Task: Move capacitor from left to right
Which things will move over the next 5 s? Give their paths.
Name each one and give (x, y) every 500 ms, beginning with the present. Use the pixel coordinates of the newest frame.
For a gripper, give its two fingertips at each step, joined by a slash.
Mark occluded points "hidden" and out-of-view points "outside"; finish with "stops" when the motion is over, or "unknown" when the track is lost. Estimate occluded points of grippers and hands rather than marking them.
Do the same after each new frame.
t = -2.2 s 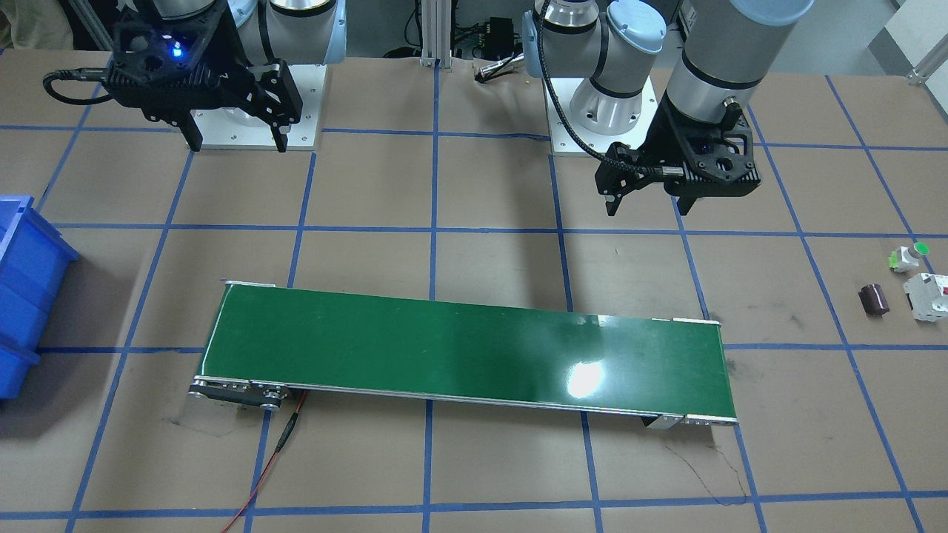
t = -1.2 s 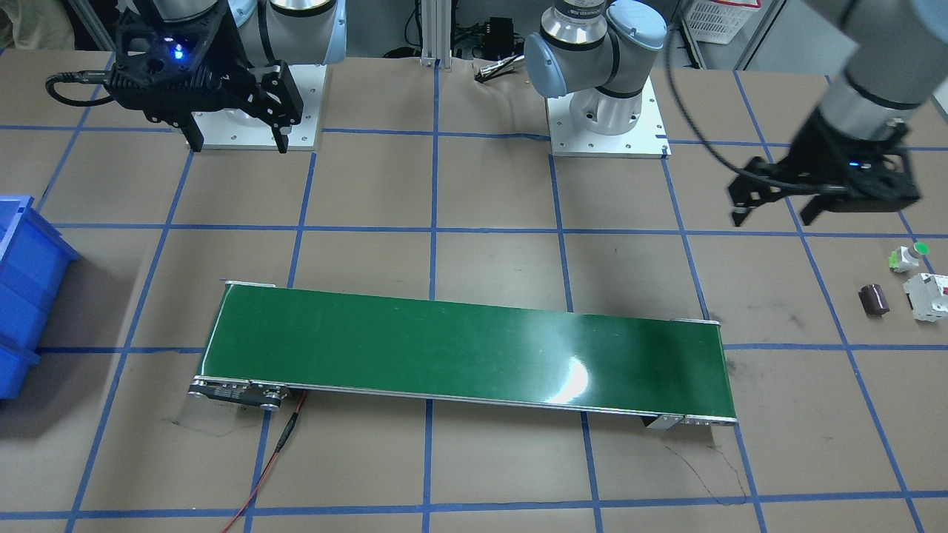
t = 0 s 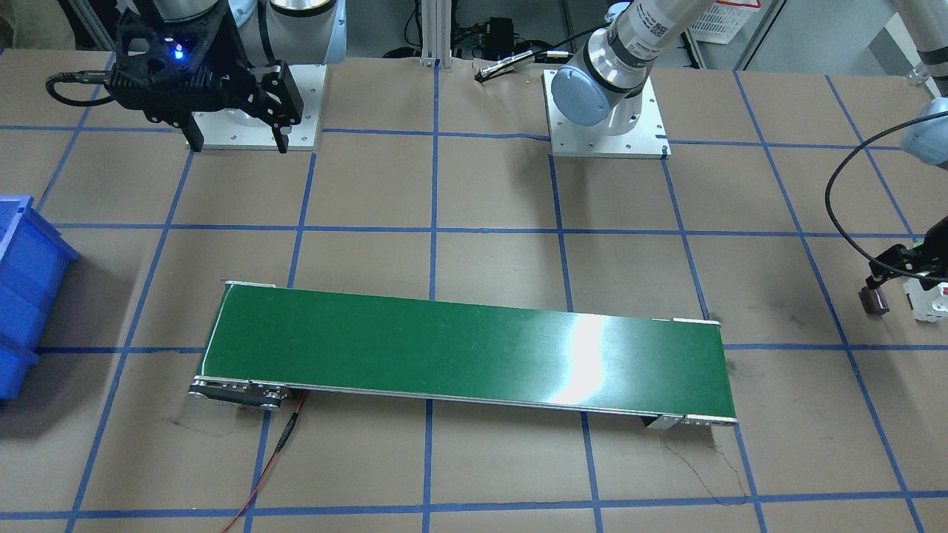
dark brown cylindrical capacitor: (874, 299) (874, 299) (874, 299) (879, 290) (892, 264) (841, 297) (790, 330) (740, 358) (708, 370) (684, 368) (660, 366)
robot's left gripper: (922, 285)/(872, 285) (904, 296)/(859, 296) (890, 299)/(849, 299) (878, 299)/(860, 299) (896, 260)/(877, 258) (830, 274)/(807, 269) (786, 318)/(763, 314) (734, 359)/(712, 356) (711, 367)/(691, 365) (716, 366)/(683, 363) (730, 328)/(671, 324)

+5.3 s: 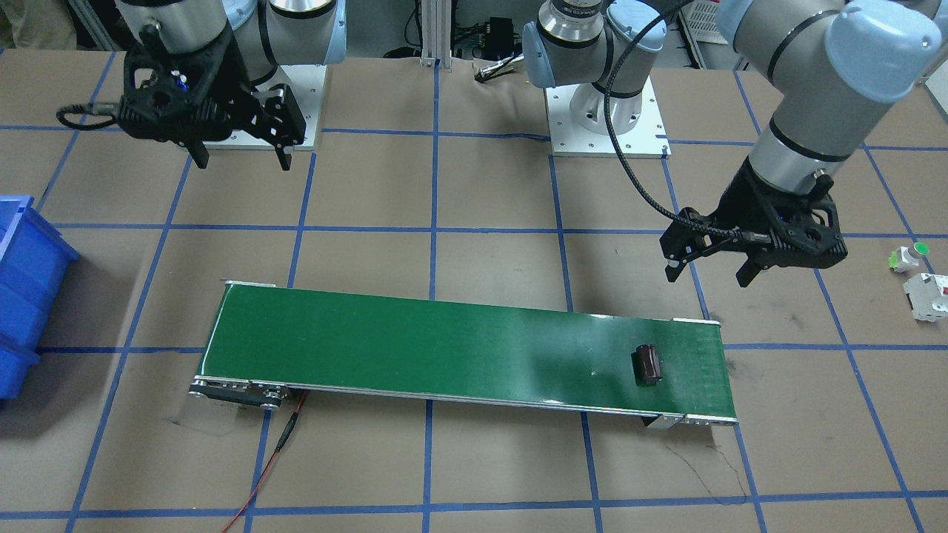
dark brown cylindrical capacitor: (646, 364) (619, 361) (592, 359) (565, 356) (538, 354) (510, 352) (482, 350) (454, 348) (427, 346) (400, 343) (375, 341)
robot's left gripper: (735, 286)/(671, 282) (738, 270)/(672, 267) (734, 259)/(667, 255) (714, 235)/(647, 229) (689, 231)/(620, 223) (672, 232)/(604, 221) stops
robot's right gripper: (286, 168)/(210, 166) (294, 238)/(222, 236) (303, 268)/(237, 266) (307, 273)/(243, 271) (309, 275)/(244, 274) (314, 286)/(250, 285) (318, 303)/(256, 303) (327, 308)/(267, 309) (329, 312)/(270, 314) (338, 315)/(280, 319) (349, 323)/(292, 327)

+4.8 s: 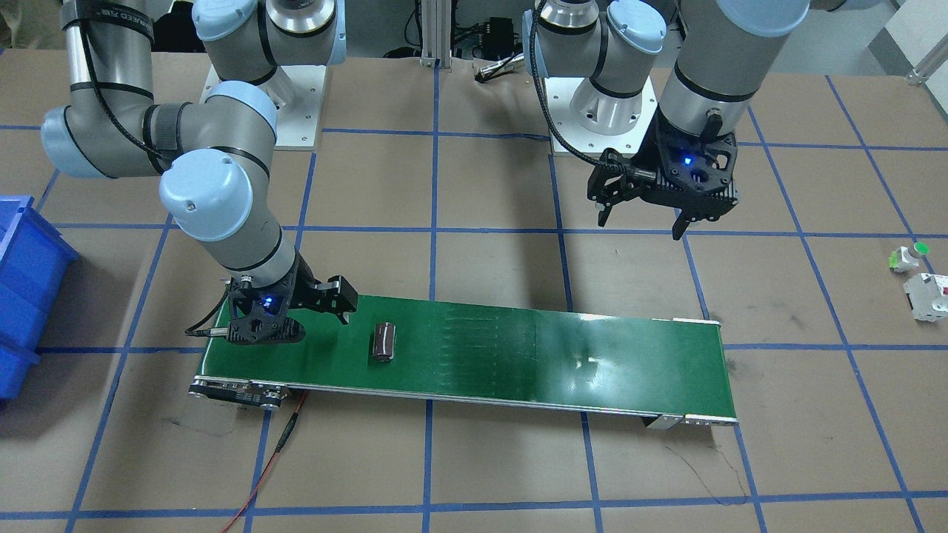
dark brown cylindrical capacitor: (384, 342) (362, 340) (335, 338) (305, 337) (223, 340) (58, 330) hidden hidden hidden hidden hidden
robot's right gripper: (345, 320)/(289, 323) (350, 325)/(294, 329) (347, 326)/(293, 329) (320, 323)/(299, 324) (259, 333)/(236, 333) (94, 320)/(66, 322) outside outside outside (28, 227)/outside (195, 181)/(121, 178)

